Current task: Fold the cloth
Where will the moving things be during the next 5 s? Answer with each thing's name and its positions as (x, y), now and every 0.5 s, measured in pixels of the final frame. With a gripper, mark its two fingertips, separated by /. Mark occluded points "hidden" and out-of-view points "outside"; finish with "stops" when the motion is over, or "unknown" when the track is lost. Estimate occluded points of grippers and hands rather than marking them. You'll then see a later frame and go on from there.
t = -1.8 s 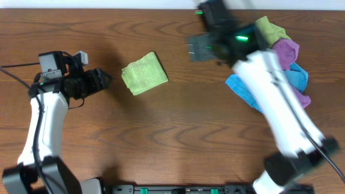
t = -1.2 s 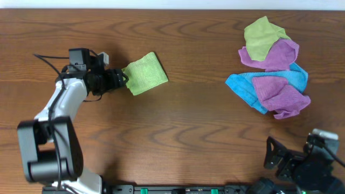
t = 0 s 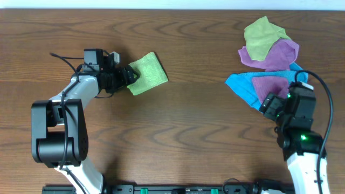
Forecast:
folded green cloth: (146, 74) (149, 73) (151, 72) (143, 56) (102, 37) (81, 31) (83, 29) (83, 33) stops
robot's left gripper: (125, 82)/(139, 76) (124, 83)/(139, 76) (137, 78)/(144, 73) (140, 59)/(140, 59) (88, 32)/(88, 32) (67, 10)/(67, 10) (78, 31)/(78, 31) (78, 39)/(79, 39) (75, 48)/(76, 33) (75, 59)/(78, 42) (71, 53)/(72, 51)
robot's right gripper: (268, 95)/(293, 106) (264, 98)/(290, 110) (260, 98)/(287, 109) (260, 98)/(287, 109) (260, 98)/(286, 109) (260, 98)/(286, 109) (259, 98)/(285, 109) stops

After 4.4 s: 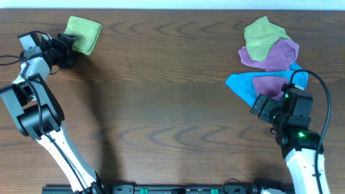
robot's left gripper: (76, 55)/(78, 39) (68, 61)/(74, 49) (85, 54)/(85, 53) (78, 54)/(78, 54) (78, 52)/(79, 52) (79, 52)/(80, 52) (87, 54)/(87, 53) (90, 51)/(91, 51) (86, 56)/(86, 56) (97, 63)/(102, 62) (69, 98)/(101, 94)

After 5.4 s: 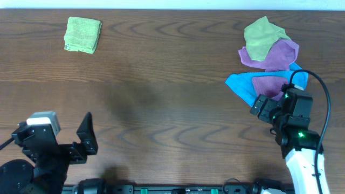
robot's left gripper: (51, 114)/(89, 112) (47, 125)/(84, 119) (65, 114)/(96, 110) (72, 116)/(100, 111) stops
robot's right gripper: (257, 98)/(283, 109) (257, 99)/(283, 109) (257, 99)/(282, 109) (257, 99)/(282, 109) (257, 99)/(282, 109) (257, 99)/(282, 109) (256, 100)/(287, 107) (264, 109)/(293, 119) (260, 112)/(287, 122) stops

